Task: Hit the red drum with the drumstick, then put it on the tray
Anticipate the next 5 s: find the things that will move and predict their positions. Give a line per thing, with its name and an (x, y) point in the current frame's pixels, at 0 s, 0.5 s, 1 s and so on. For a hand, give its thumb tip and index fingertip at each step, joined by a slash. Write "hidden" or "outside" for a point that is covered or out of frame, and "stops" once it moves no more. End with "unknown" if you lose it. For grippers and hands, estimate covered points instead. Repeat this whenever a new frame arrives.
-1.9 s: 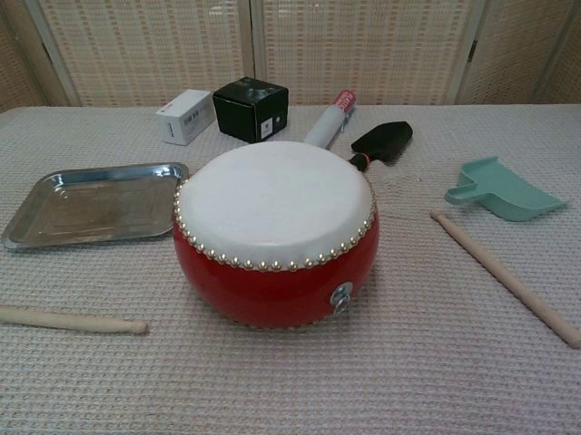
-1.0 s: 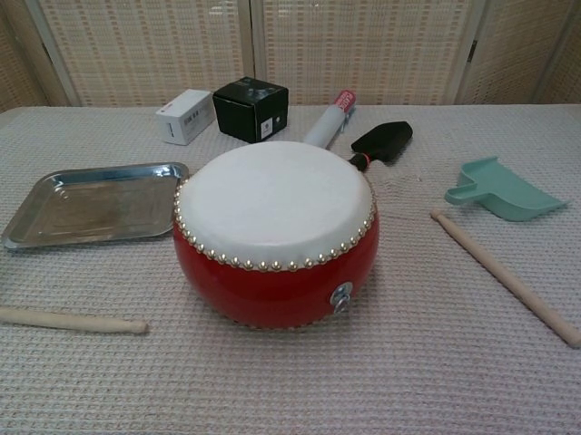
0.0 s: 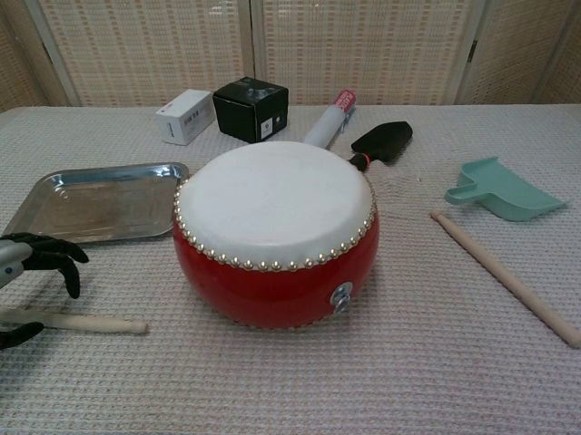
wooden drumstick: (45, 319) (45, 319) (44, 321) (45, 309) (31, 287) (21, 241) (16, 214) (13, 219) (2, 245) (20, 241) (31, 241)
five-fingered robot hand: (41, 326)/(74, 295) (67, 337)/(95, 314) (74, 336)/(97, 321) (79, 332)/(95, 321) (66, 293)/(92, 270) (31, 222)/(70, 213) (1, 178)/(45, 189) (16, 169)/(21, 179) (4, 165)/(15, 185) (54, 198)/(45, 179) (77, 213)/(64, 195)

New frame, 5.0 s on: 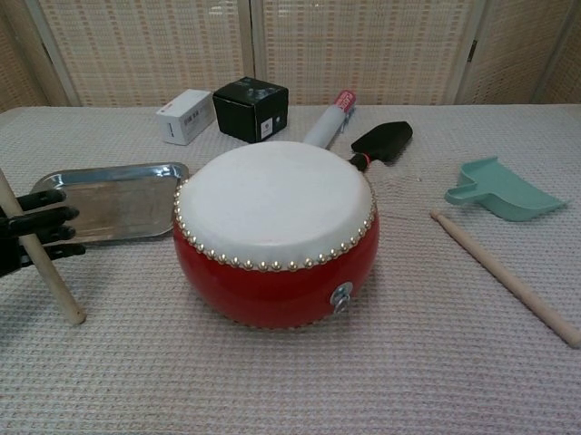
wooden drumstick: (31, 241) (33, 244) (30, 250) (20, 258) (18, 259) (39, 256) (42, 240) (34, 195) (85, 151) (177, 141) (177, 140)
five-fingered robot hand: (77, 213)/(64, 195) (75, 197)/(62, 194) (65, 215)/(62, 210) (79, 256)/(72, 240) (92, 292)/(80, 260) (96, 297)/(80, 269) (90, 279)/(72, 259) (80, 237)/(64, 217) (107, 177)/(99, 157) (173, 152)/(177, 134) (173, 153)/(177, 134)

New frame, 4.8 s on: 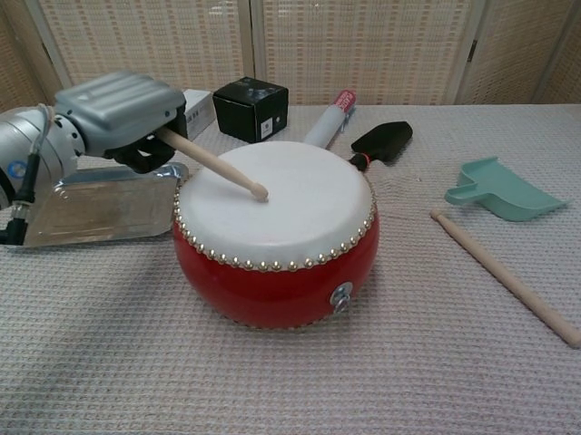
wooden drumstick: (178, 142) (174, 135) (170, 132) (170, 124) (167, 114) (165, 117) (170, 130) (172, 135) (167, 121) (163, 123) (156, 114)
five-fingered robot hand: (173, 153)/(179, 135) (172, 151)/(175, 132) (168, 148)/(173, 129) (172, 144)/(175, 126) (176, 139)/(176, 121) (172, 141)/(173, 123) (175, 152)/(177, 134) (179, 156)/(181, 137) (176, 143)/(177, 125) (167, 144)/(170, 125) (170, 140)/(169, 120)

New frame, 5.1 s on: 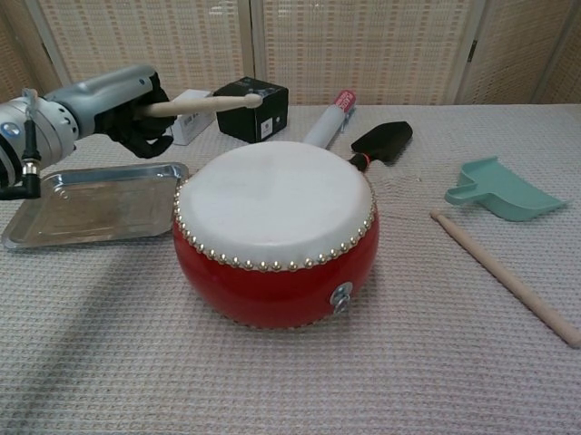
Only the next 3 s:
wooden drumstick: (155, 111) (151, 120) (117, 125) (98, 140) (109, 164) (113, 179) (114, 197)
five-fingered robot hand: (172, 139)/(170, 119) (154, 142)/(157, 125) (117, 146)/(120, 130) (96, 157)/(100, 148) (101, 176)/(115, 154) (102, 183)/(126, 126) (106, 179)/(128, 116)

